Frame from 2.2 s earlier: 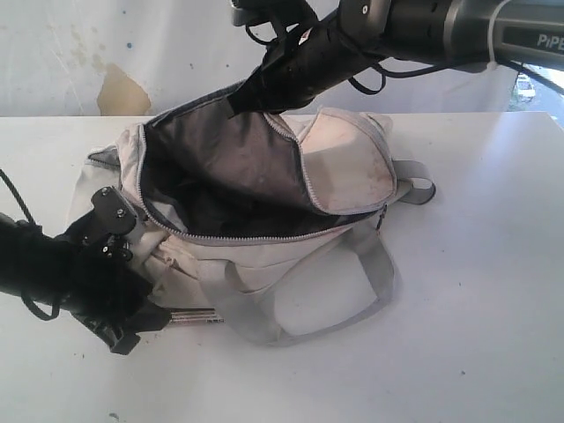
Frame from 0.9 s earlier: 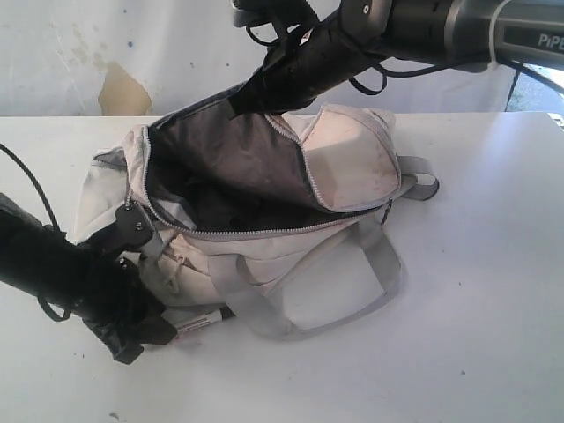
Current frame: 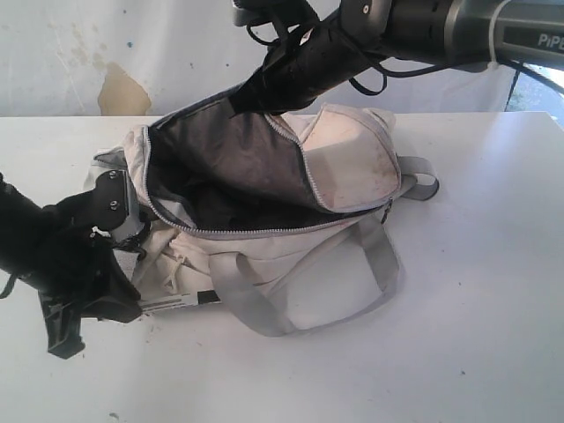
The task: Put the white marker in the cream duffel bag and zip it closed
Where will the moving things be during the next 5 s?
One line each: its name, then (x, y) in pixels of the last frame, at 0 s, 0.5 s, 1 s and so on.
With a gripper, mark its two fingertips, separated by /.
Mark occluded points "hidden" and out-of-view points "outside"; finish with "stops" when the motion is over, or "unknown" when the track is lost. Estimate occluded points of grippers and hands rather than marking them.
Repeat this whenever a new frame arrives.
white marker: (173, 302) (147, 292) (178, 244) (208, 196) (227, 167) hidden hidden hidden hidden hidden hidden
robot's left gripper: (138, 307)/(139, 319) (96, 291)/(94, 306) (140, 194)/(141, 209) (176, 164)/(177, 178) (194, 181)/(195, 192) (192, 145)/(213, 187) (115, 140)/(152, 171) (88, 178)/(122, 196) (69, 181)/(107, 197) (68, 184)/(106, 200) (89, 165)/(129, 175)
robot's right gripper: (252, 106)/(255, 105) (252, 105)/(255, 104) (252, 102)/(255, 101) (252, 100)/(255, 99) (252, 99)/(255, 98) (252, 104)/(255, 102) (252, 106)/(255, 104) (254, 126)/(257, 125) (228, 187)/(257, 169) (212, 168)/(263, 144) (234, 195)/(289, 174)

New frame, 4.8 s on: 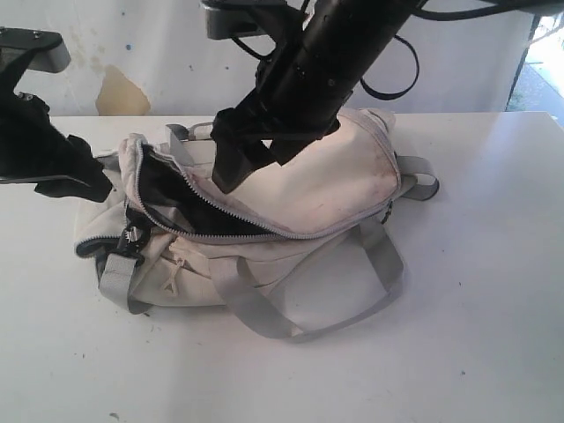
cream duffel bag: (245, 208) (245, 208) (245, 208) (245, 208) (245, 208) (245, 208) (246, 208) (248, 207) (252, 199) (265, 206) (266, 203)
robot's left gripper: (75, 181)/(114, 195) (118, 133)/(158, 136) (197, 153)/(236, 161) (97, 154)/(171, 146) (108, 191)/(174, 168) (115, 165)/(182, 137) (131, 193)/(189, 168) (133, 154)/(136, 153) (121, 124)/(133, 122) (92, 110)/(140, 98) (182, 144)/(217, 117)
robot's right gripper: (220, 186)/(273, 163) (263, 186)/(306, 171) (352, 163)/(388, 158) (348, 127)/(390, 118) (350, 149)/(395, 135) (364, 148)/(393, 139) (367, 151)/(373, 150) (376, 134)/(383, 134) (390, 137)/(397, 139) (396, 139)/(403, 141) (366, 109)/(372, 112)

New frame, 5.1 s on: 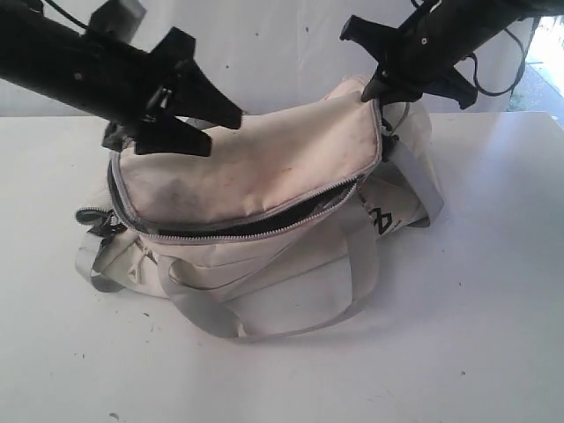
cream duffel bag: (266, 203) (263, 204) (261, 206) (260, 208) (256, 209) (255, 210) (256, 211) (260, 214) (266, 218) (269, 218) (275, 218)
robot's left gripper: (213, 149)/(247, 121) (306, 189)/(351, 170) (335, 253)/(379, 229) (344, 220)/(387, 198) (326, 217)/(369, 200) (323, 206)/(364, 194) (357, 212)/(358, 212) (361, 236)/(362, 236) (318, 228)/(318, 228) (247, 223)/(247, 223) (133, 233)/(134, 233)
robot's right gripper: (365, 99)/(371, 102) (357, 107)/(364, 110) (347, 108)/(353, 112) (346, 111)/(352, 115) (335, 110)/(341, 114) (334, 115)/(340, 119) (336, 119)/(343, 122) (385, 140)/(391, 142) (400, 141)/(406, 141) (408, 146)/(415, 145) (431, 145)/(438, 144)

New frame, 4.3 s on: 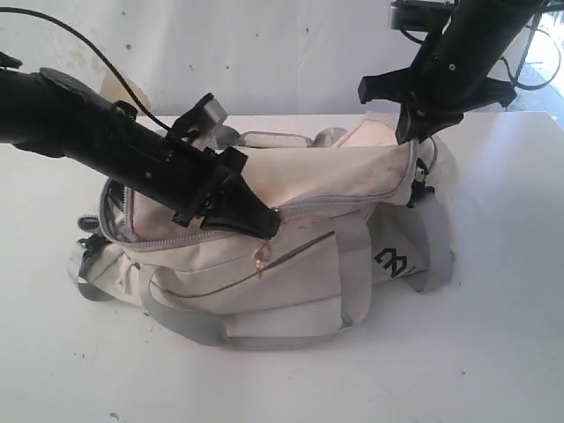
cream duffel bag: (267, 218) (273, 218) (278, 218) (280, 218) (280, 219) (280, 219) (280, 219) (279, 220) (279, 220) (279, 219) (278, 215)
robot's left gripper: (276, 237)/(276, 236) (173, 233)/(173, 233) (124, 214)/(125, 215) (128, 225)/(129, 225) (128, 223)/(128, 223) (128, 222)/(128, 222) (128, 222)/(128, 222) (136, 228)/(137, 228) (133, 220)/(134, 220) (118, 200)/(118, 199) (127, 184)/(128, 183)
robot's right gripper: (407, 140)/(413, 140) (421, 147)/(428, 146) (423, 144)/(430, 143) (401, 135)/(447, 127) (249, 147)/(284, 137) (185, 214)/(213, 184) (172, 250)/(199, 219) (191, 255)/(204, 238) (206, 254)/(208, 252) (209, 236)/(211, 233) (224, 228)/(225, 225)

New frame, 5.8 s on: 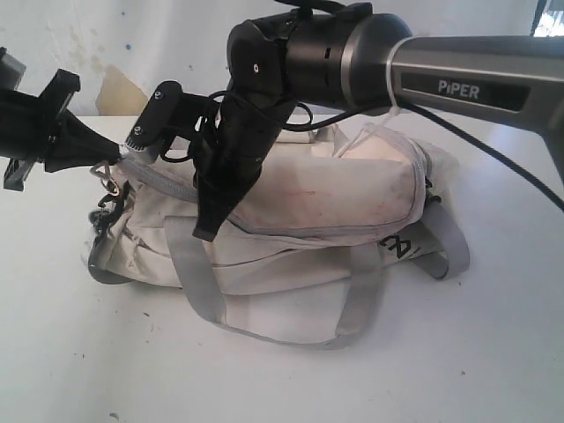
cream duffel bag: (276, 210) (289, 218) (297, 223) (297, 223) (297, 223) (297, 223) (296, 223) (290, 220) (281, 217) stops
robot's left gripper: (112, 153)/(113, 153) (33, 110)/(33, 110) (90, 152)/(114, 137) (114, 192)/(133, 207) (149, 188)/(150, 228) (167, 194)/(173, 234) (172, 228)/(172, 229) (145, 179)/(145, 180) (140, 166)/(143, 177) (83, 151)/(113, 160) (83, 214)/(108, 187)
robot's right gripper: (220, 211)/(221, 209) (281, 247)/(282, 244) (270, 253)/(282, 229) (245, 261)/(284, 225) (242, 263)/(281, 228) (238, 258)/(277, 223) (238, 258)/(277, 223) (203, 236)/(245, 206) (184, 236)/(228, 202) (197, 254)/(241, 221) (196, 253)/(243, 222)

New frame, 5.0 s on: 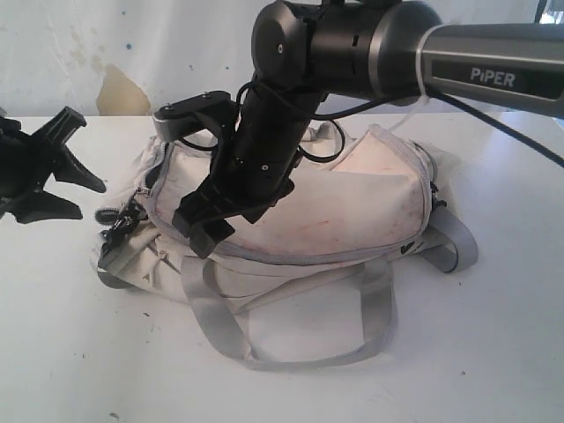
robot's left gripper: (83, 214)/(108, 187) (119, 221)/(130, 188) (124, 219)/(133, 186) (138, 226)/(144, 204) (138, 215)/(138, 214) (134, 241)/(145, 211) (135, 229)/(135, 228) (122, 163)/(123, 162) (127, 138)/(127, 138) (145, 109)/(145, 109) (140, 109)/(140, 108)
robot's right gripper: (196, 253)/(243, 222) (196, 253)/(244, 224) (194, 250)/(242, 221) (193, 248)/(242, 220) (193, 248)/(241, 219) (191, 245)/(240, 216) (191, 244)/(240, 216) (187, 242)/(229, 207) (159, 235)/(201, 199) (165, 242)/(198, 213) (195, 230)/(197, 228)

